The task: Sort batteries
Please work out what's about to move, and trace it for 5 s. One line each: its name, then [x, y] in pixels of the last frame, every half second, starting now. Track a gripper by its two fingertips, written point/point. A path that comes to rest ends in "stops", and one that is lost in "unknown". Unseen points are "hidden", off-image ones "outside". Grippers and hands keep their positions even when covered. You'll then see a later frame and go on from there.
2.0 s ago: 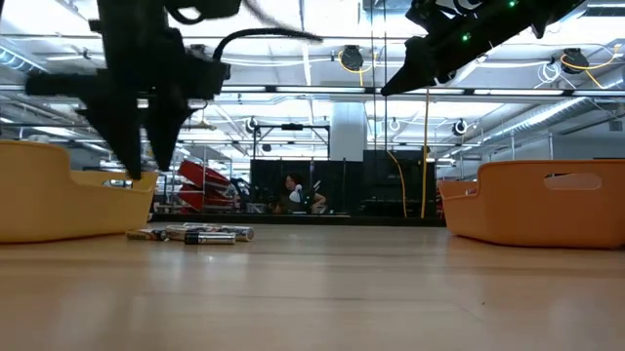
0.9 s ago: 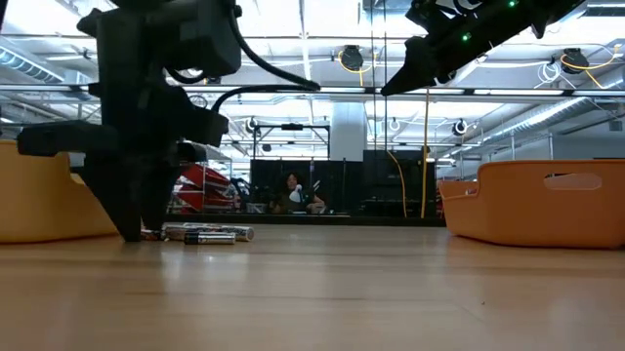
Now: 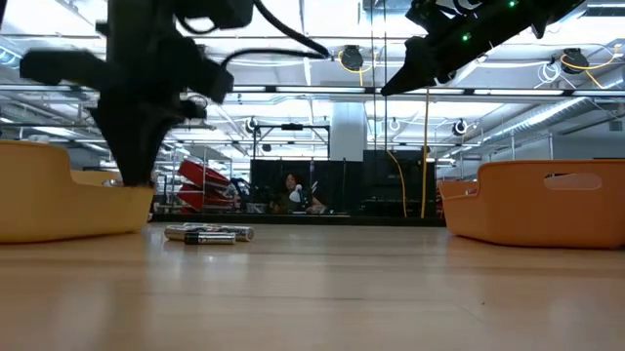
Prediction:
black and copper battery: [199, 228] [199, 228] [199, 228] [199, 228] [199, 228] [201, 228] [198, 209] [146, 146] hidden hidden hidden
robot's left gripper: [139, 186]/[137, 187] [52, 154]/[46, 156] [90, 141]/[73, 148] [220, 159]/[212, 165] [206, 211]/[194, 219] [197, 236]/[189, 240] [181, 234]/[178, 234] [119, 132]/[117, 129] [61, 137]/[50, 142] [177, 65]/[180, 67] [172, 89]/[176, 95]
robot's right gripper: [382, 93]/[385, 93] [385, 100]/[388, 99] [385, 100]/[388, 99] [385, 101]/[388, 101] [397, 112]/[400, 111] [401, 112]/[403, 112] [399, 110]/[401, 109] [389, 106]/[390, 107] [386, 109]/[387, 110] [368, 91]/[369, 92] [287, 142]/[289, 142]

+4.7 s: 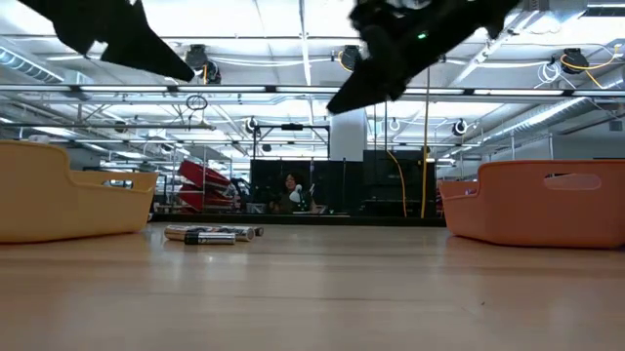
black-tipped battery: [247, 231] [247, 231] [247, 231] [248, 231] [248, 231] [248, 231] [248, 231] [248, 231] [248, 231] [248, 231] [203, 207]
robot's left gripper: [188, 69]/[193, 73] [166, 108]/[169, 114] [226, 86]/[222, 85] [230, 114]/[230, 113] [271, 131]/[271, 130] [276, 155]/[273, 152] [255, 165]/[250, 165] [257, 198]/[249, 201] [258, 205]/[247, 208] [258, 231]/[248, 235] [246, 237]/[245, 238]
robot's right gripper: [331, 106]/[334, 107] [270, 166]/[272, 166] [277, 181]/[280, 178] [320, 169]/[322, 168] [341, 73]/[346, 79] [372, 85]/[375, 89] [370, 68]/[372, 75] [373, 75]/[376, 82] [377, 71]/[381, 77] stops

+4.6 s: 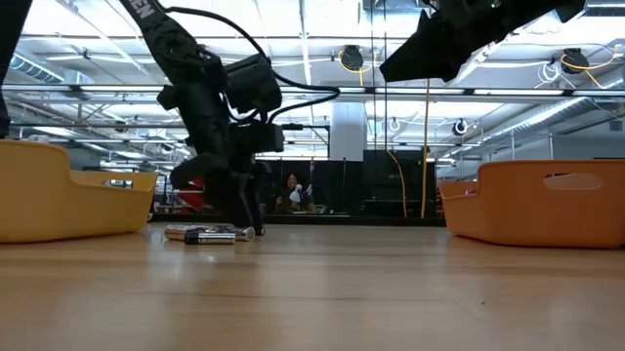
black-tipped battery: [248, 231] [192, 201] [135, 172] [90, 148] hidden hidden hidden hidden hidden hidden hidden
silver and black battery: [184, 233] [184, 233] [184, 233] [184, 233] [184, 233] [184, 233] [181, 218] [175, 182] [169, 145] hidden hidden
robot's left gripper: [257, 236]/[250, 239] [245, 229]/[243, 229] [220, 149]/[219, 149] [90, 155]/[84, 155] [156, 129]/[145, 121] [194, 177]/[178, 177] [189, 214]/[169, 218] [171, 246]/[165, 248] [173, 190]/[169, 190] [139, 110]/[136, 109] [37, 166]/[36, 167]
robot's right gripper: [380, 70]/[384, 77] [380, 72]/[384, 77] [383, 86]/[387, 89] [382, 90]/[385, 94] [381, 91]/[385, 96] [381, 91]/[384, 95] [381, 91]/[385, 95] [381, 92]/[385, 96] [381, 94]/[384, 97] [370, 84]/[372, 89] [353, 80]/[355, 90]

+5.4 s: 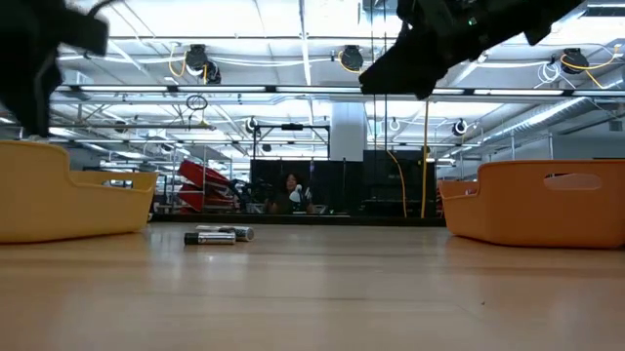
slim silver and black battery: [210, 238] [212, 238] [215, 239] [217, 239] [222, 240] [210, 188] [122, 122] hidden hidden hidden hidden
robot's left gripper: [45, 141]/[36, 138] [184, 152]/[176, 151] [201, 211]/[183, 215] [209, 240]/[196, 246] [212, 261]/[209, 263] [204, 196]/[202, 196] [119, 127]/[119, 126] [58, 129]/[57, 130] [160, 119]/[156, 115] [216, 195]/[199, 211] [229, 228]/[210, 244]
robot's right gripper: [358, 84]/[360, 93] [357, 70]/[360, 77] [360, 67]/[362, 76] [364, 55]/[367, 66] [365, 54]/[368, 66] [361, 48]/[363, 56] [349, 45]/[348, 53] [344, 61]/[345, 69] [336, 83]/[338, 92] [338, 90]/[340, 100] [340, 89]/[341, 98]

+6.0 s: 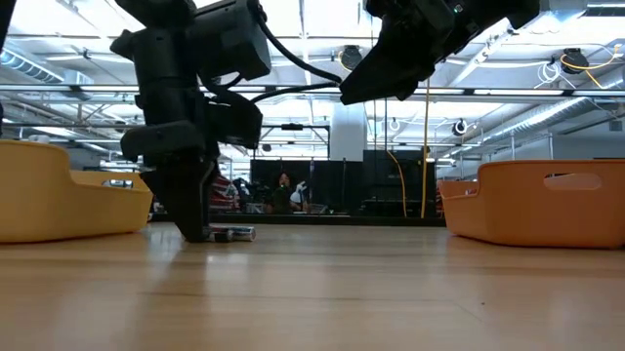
silver and black battery: [208, 235] [207, 235] [165, 173] [124, 111] hidden hidden hidden hidden hidden hidden hidden
silver and black battery: [236, 233] [241, 233] [246, 232] [250, 231] [251, 230] [252, 230] [249, 230] [235, 201] [211, 131] stops
robot's left gripper: [185, 248]/[176, 255] [191, 249]/[186, 252] [173, 216]/[169, 216] [69, 122]/[68, 121] [39, 166]/[36, 168] [57, 161]/[49, 164] [86, 129]/[76, 132] [175, 117]/[168, 113] [187, 95]/[161, 117] [200, 123]/[179, 157] [214, 119]/[203, 137]
robot's right gripper: [340, 89]/[341, 98] [340, 89]/[341, 98] [342, 92]/[343, 101] [311, 104]/[317, 111] [259, 170]/[266, 171] [254, 203]/[259, 200] [255, 235]/[261, 230] [256, 227]/[257, 226] [222, 127]/[223, 128] [217, 118]/[218, 120] [220, 123]/[221, 125]

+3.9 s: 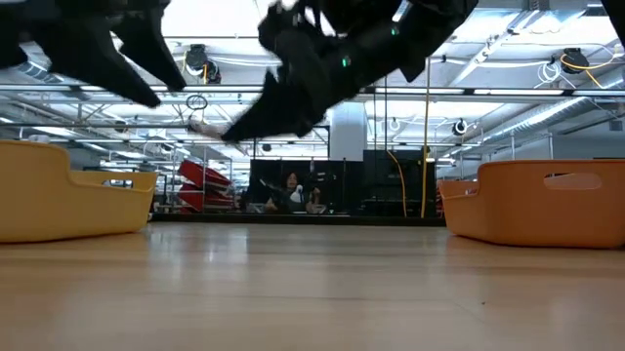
silver and black battery: [211, 132] [211, 129] [211, 127] [211, 127] [160, 127] hidden hidden hidden hidden hidden hidden
robot's left gripper: [184, 88]/[160, 105] [196, 124]/[171, 156] [217, 110]/[205, 132] [211, 131]/[206, 140] [194, 143]/[190, 149] [44, 130]/[38, 129] [135, 68]/[126, 64] [158, 44]/[158, 42] [155, 48]/[155, 48] [146, 53]/[146, 53] [150, 52]/[150, 52]
robot's right gripper: [229, 142]/[230, 142] [214, 114]/[216, 116] [220, 123]/[222, 125] [220, 123]/[221, 125] [225, 114]/[233, 127] [334, 133]/[340, 144] [383, 69]/[385, 81] [408, 53]/[408, 56] [454, 48]/[454, 48] [486, 43]/[486, 43] [498, 16]/[498, 16]

